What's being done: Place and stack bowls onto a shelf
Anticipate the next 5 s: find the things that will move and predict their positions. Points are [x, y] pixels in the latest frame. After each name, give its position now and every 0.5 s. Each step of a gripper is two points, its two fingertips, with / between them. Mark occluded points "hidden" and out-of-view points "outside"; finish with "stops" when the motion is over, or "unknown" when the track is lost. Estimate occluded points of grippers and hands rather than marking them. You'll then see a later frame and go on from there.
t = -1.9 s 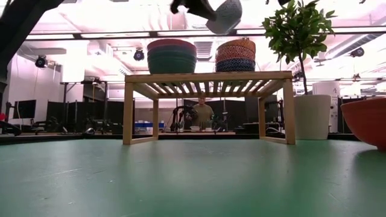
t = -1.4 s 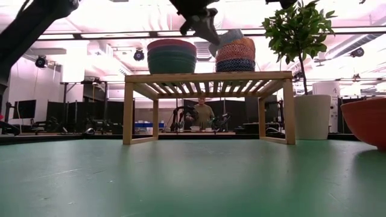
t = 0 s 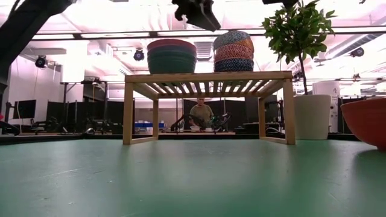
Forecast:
robot's left gripper: [219, 28]/[214, 30] [199, 28]/[195, 26] [194, 21]/[193, 20] [204, 12]/[204, 12] [215, 33]/[216, 33] [221, 41]/[221, 41] [220, 46]/[220, 46] [221, 41]/[221, 41] [224, 53]/[224, 53] [225, 40]/[225, 40] [220, 28]/[220, 28]
robot's right gripper: [264, 0]/[263, 2] [244, 9]/[244, 9] [247, 18]/[248, 18] [242, 17]/[242, 18] [240, 33]/[240, 33] [241, 37]/[241, 37] [240, 42]/[240, 42] [242, 31]/[242, 31] [243, 33]/[243, 33] [245, 33]/[245, 33] [249, 46]/[249, 46]

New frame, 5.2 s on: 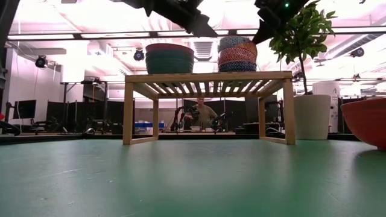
robot's left gripper: [217, 33]/[217, 33] [219, 26]/[220, 28] [217, 39]/[218, 40] [220, 40]/[220, 41] [221, 40]/[221, 41] [220, 39]/[221, 39] [219, 39]/[220, 39] [218, 35]/[219, 35] [216, 38]/[217, 38] stops
robot's right gripper: [250, 45]/[250, 45] [252, 44]/[252, 44] [253, 42]/[253, 42] [251, 40]/[251, 40] [258, 32]/[258, 32] [259, 49]/[259, 49] [251, 53]/[251, 53] [253, 44]/[253, 44] [258, 50]/[258, 50] [249, 53]/[249, 53] [247, 43]/[247, 43]

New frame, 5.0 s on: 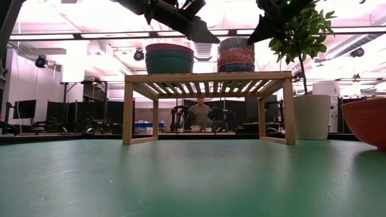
grey-blue patterned bowl: [236, 48] [236, 48] [236, 48] [236, 48] [236, 49] [233, 51] [230, 52] [230, 52] [229, 53] [229, 54] [231, 48]
robot's left gripper: [218, 39]/[219, 40] [223, 46]/[223, 47] [226, 53]/[226, 53] [226, 44]/[227, 44] [228, 57]/[229, 57] [226, 51]/[226, 51] [223, 31]/[224, 32] [224, 35]/[225, 36] [226, 40]/[227, 43] [227, 47]/[228, 49] [232, 42]/[232, 42]
robot's right gripper: [247, 43]/[247, 43] [245, 33]/[245, 33] [246, 34]/[246, 34] [245, 32]/[245, 32] [245, 33]/[245, 33] [249, 38]/[249, 38] [256, 51]/[256, 51] [254, 58]/[254, 58] [255, 60]/[255, 60] [258, 57]/[258, 57] [254, 61]/[254, 61]

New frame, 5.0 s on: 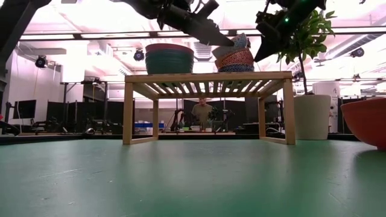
robot's left gripper: [232, 42]/[232, 42] [232, 36]/[232, 36] [234, 45]/[234, 45] [234, 43]/[236, 42] [221, 39]/[221, 38] [210, 53]/[210, 53] [211, 64]/[212, 64] [215, 63]/[215, 63] [219, 58]/[220, 58] [218, 59]/[218, 58] [211, 56]/[211, 56]
robot's right gripper: [254, 61]/[254, 61] [253, 61]/[253, 61] [253, 61]/[253, 61] [253, 55]/[253, 55] [244, 33]/[244, 33] [241, 25]/[241, 25] [241, 36]/[241, 36] [242, 41]/[242, 41] [244, 44]/[244, 44] [251, 35]/[251, 35] [256, 35]/[256, 35]

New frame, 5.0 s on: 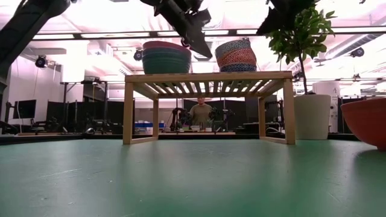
large red bowl: [377, 124] [377, 124] [377, 124] [377, 124] [377, 124] [377, 124] [375, 123] [315, 79] [218, 11] [181, 14] [171, 35]
robot's left gripper: [211, 56]/[211, 56] [196, 36]/[196, 35] [157, 4]/[156, 2] outside outside outside outside outside outside outside outside
robot's right gripper: [256, 35]/[256, 35] [266, 36]/[266, 36] [271, 30]/[271, 30] [321, 53]/[321, 53] [350, 67]/[346, 70] [355, 96]/[342, 98] [350, 115]/[346, 115] [315, 68]/[315, 68] outside outside [187, 26]/[188, 27]

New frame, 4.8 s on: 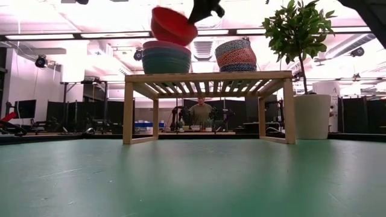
large red bowl: [173, 27] [168, 47] [165, 49] [163, 51] [164, 50] [164, 49] [169, 49] [172, 49] stops
robot's left gripper: outside outside outside outside [126, 17]/[126, 16] [128, 48]/[129, 49] [144, 67]/[145, 67] [150, 62]/[151, 62] [149, 63]/[150, 63] [127, 34]/[127, 33] [99, 24]/[98, 22]
robot's right gripper: [190, 22]/[190, 22] [186, 27]/[190, 29] [184, 33]/[185, 34] [185, 27]/[186, 28] [179, 45]/[180, 45] [177, 33]/[178, 34] [173, 51]/[173, 51] [159, 36]/[159, 36] [150, 43]/[150, 43] [181, 7]/[181, 7] outside

